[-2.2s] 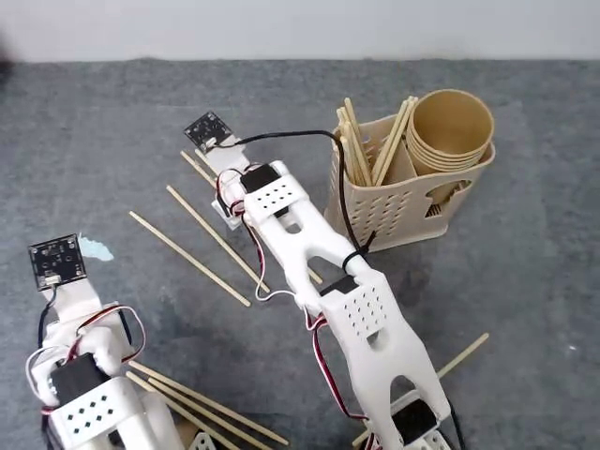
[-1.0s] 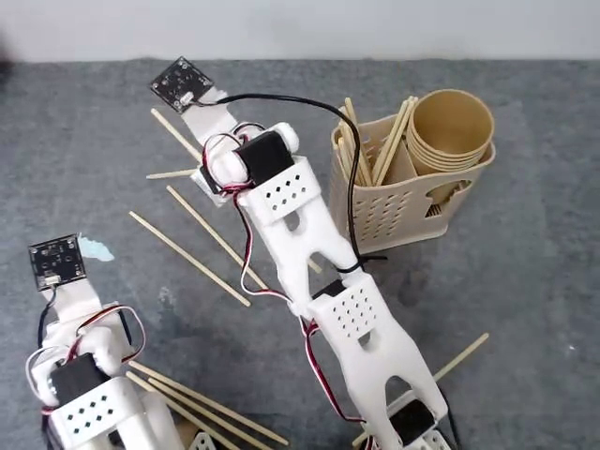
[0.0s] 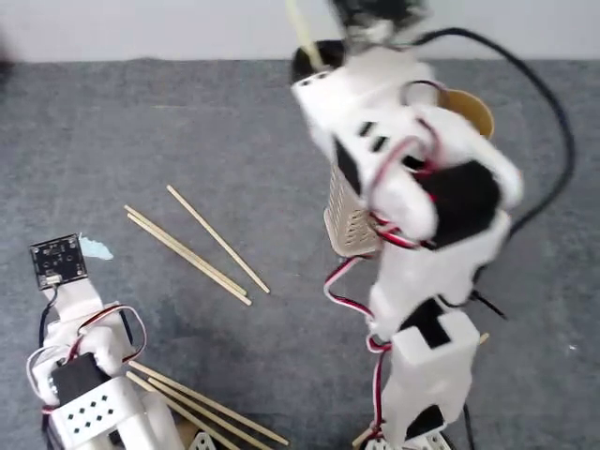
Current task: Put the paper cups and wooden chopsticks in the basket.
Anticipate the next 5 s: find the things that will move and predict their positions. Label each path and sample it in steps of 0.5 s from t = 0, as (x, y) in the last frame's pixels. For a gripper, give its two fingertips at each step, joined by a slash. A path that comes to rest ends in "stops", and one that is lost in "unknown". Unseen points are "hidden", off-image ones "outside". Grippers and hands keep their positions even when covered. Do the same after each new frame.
wooden chopstick: (330, 86) (386, 80) (386, 75) (386, 70) (385, 71) (380, 97) (374, 123) (376, 141) (382, 154) (385, 161) (385, 161)
right gripper: (307, 53)/(321, 48) (363, 29)/(381, 23) (365, 19)/(383, 15) (367, 8)/(385, 7) (369, 7)/(387, 6) (369, 40)/(391, 38) (368, 74)/(395, 70) (388, 132)/(418, 130) (422, 208)/(454, 209) (449, 278)/(480, 286) (462, 329)/(487, 346)

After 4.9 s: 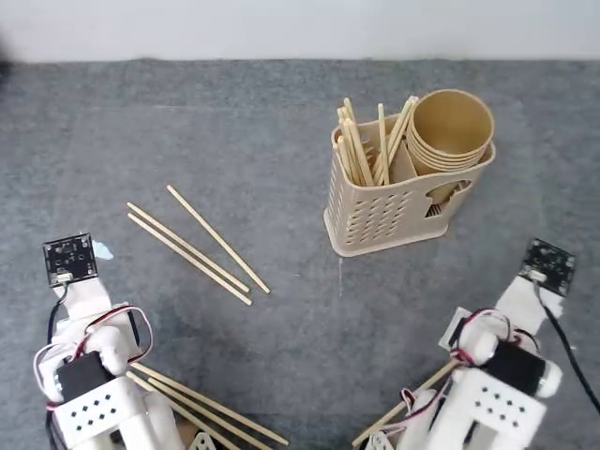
wooden chopstick: (421, 390) (421, 390) (421, 390) (430, 386) (457, 331) (463, 236) (459, 139) (424, 118) (402, 147) (399, 177) (398, 189)
left gripper: (107, 329)/(122, 324) (107, 329)/(122, 324) (107, 329)/(122, 324) (107, 329)/(122, 324) (107, 329)/(122, 324) (107, 329)/(122, 324) (107, 329)/(122, 324) (107, 329)/(122, 324) (102, 330)/(117, 324) (95, 331)/(110, 324) (92, 331)/(107, 324)
right gripper: (461, 328)/(487, 345) (463, 333)/(484, 349) (465, 338)/(481, 354) (477, 342)/(485, 352) (495, 287)/(503, 293) (502, 187)/(516, 193) (506, 85)/(523, 90) (452, 60)/(470, 60) (364, 120)/(384, 114) (277, 206)/(300, 191) (212, 252)/(234, 234)

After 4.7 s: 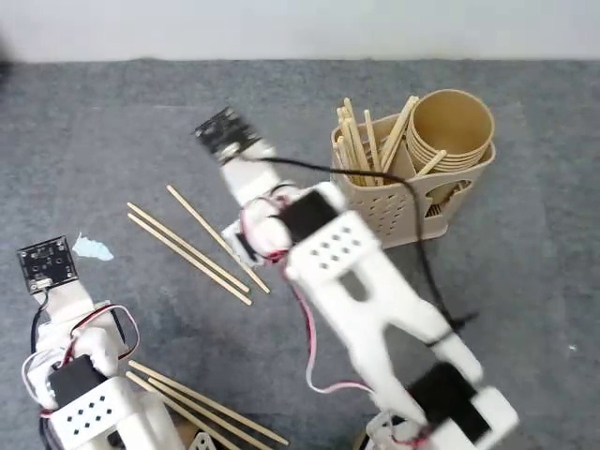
wooden chopstick: (188, 247) (188, 247) (188, 247) (188, 247) (197, 247) (213, 258) stops
wooden chopstick: (218, 239) hidden (218, 239) hidden hidden (221, 255) (233, 216) (306, 124) (380, 98) (392, 159) (398, 133)
wooden chopstick: (189, 259) (189, 259) (189, 259) (189, 259) (196, 260) (213, 266) (206, 275) stops
right gripper: (243, 240)/(266, 222) (191, 261)/(212, 242) (185, 268)/(202, 247) (184, 260)/(202, 240) (192, 249)/(206, 236) (208, 247)/(216, 241) (214, 201)/(223, 195) (295, 109)/(309, 103) (373, 74)/(388, 71) (384, 150)/(399, 145) (390, 129)/(405, 126)

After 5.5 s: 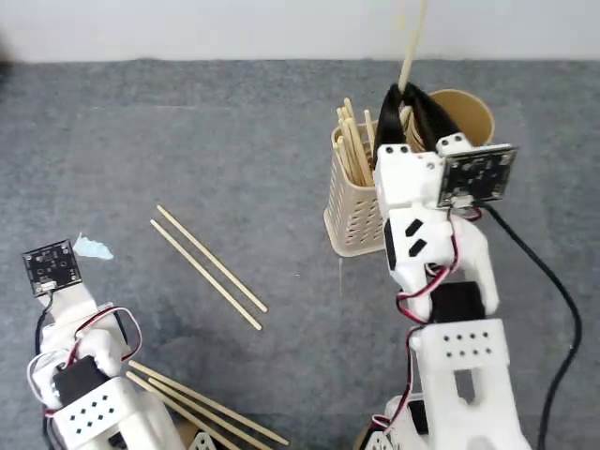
wooden chopstick: (212, 259) (212, 259) (212, 259) (212, 259) (212, 259) hidden (210, 267) (209, 269) (211, 273) (219, 280) (222, 285)
wooden chopstick: (402, 86) (402, 106) (401, 125) (400, 141) stops
wooden chopstick: (206, 275) (206, 275) (206, 275) (206, 275) (206, 275) (206, 277) (207, 281) (212, 284) (213, 286) (209, 290) (208, 290)
right gripper: (395, 83)/(409, 82) (337, 146)/(354, 139) (279, 209)/(298, 195) (222, 260)/(243, 241) (189, 260)/(206, 244) (185, 260)/(199, 246) (184, 256)/(194, 247) (181, 255)/(194, 244) (181, 257)/(194, 245) (182, 265)/(194, 254) (184, 267)/(193, 260)

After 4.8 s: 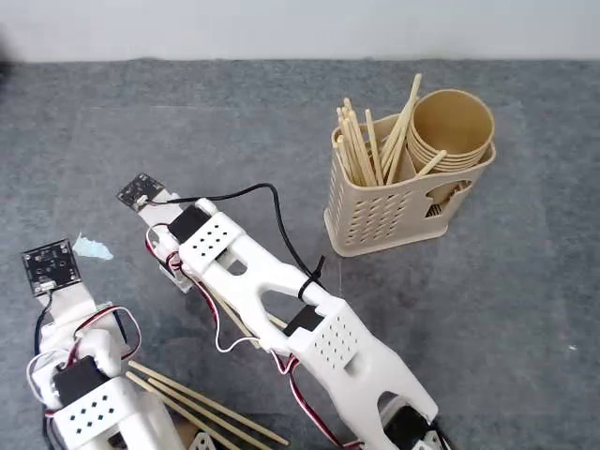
wooden chopstick: (223, 285) (217, 286) (234, 244) (288, 210) (366, 148) (405, 96) (404, 100) (376, 158) (368, 171) stops
wooden chopstick: (207, 292) (211, 290) (232, 248) (288, 216) (365, 156) (404, 102) (403, 106) (393, 149) (394, 155) stops
left gripper: (95, 333)/(110, 326) (95, 333)/(110, 326) (95, 333)/(110, 326) (95, 333)/(110, 326) (95, 333)/(110, 326) (95, 333)/(110, 326) (95, 333)/(110, 326) (95, 333)/(110, 326) (95, 333)/(110, 326) (80, 339)/(94, 331) (75, 340)/(89, 332)
right gripper: (183, 269)/(194, 259) (183, 266)/(192, 259) (210, 226)/(219, 219) (267, 192)/(280, 185) (353, 123)/(370, 120) (401, 59)/(419, 60) (406, 52)/(425, 52) (388, 81)/(417, 76) (321, 204)/(349, 196) (292, 353)/(310, 330) (260, 411)/(272, 385)

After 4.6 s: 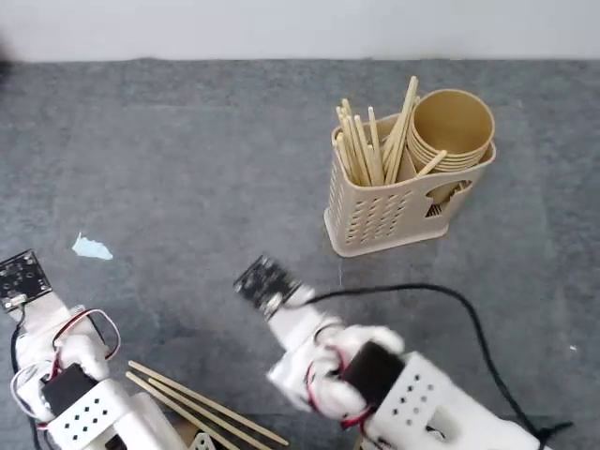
wooden chopstick: (398, 143) (398, 143) (398, 143) (398, 143) (398, 143) (398, 143) (398, 143) (398, 143) (398, 143) (397, 147) (394, 155)
wooden chopstick: (208, 403) (208, 403) (210, 401) (214, 399) (217, 396) (243, 346) (283, 264) (323, 183) (362, 119) (380, 122) (385, 162)
wooden chopstick: (224, 422) (224, 422) (226, 421) (229, 418) (232, 416) (255, 365) (290, 280) (326, 196) (361, 130) (376, 132) (377, 172)
right gripper: (289, 382)/(305, 356) (253, 418)/(264, 392) (237, 429)/(245, 406) (235, 424)/(242, 407) (232, 419)/(239, 408) (252, 366)/(260, 358) (286, 282)/(298, 275) (320, 197)/(336, 193) (355, 135)/(370, 132) (369, 120)/(391, 115) (369, 127)/(404, 117)

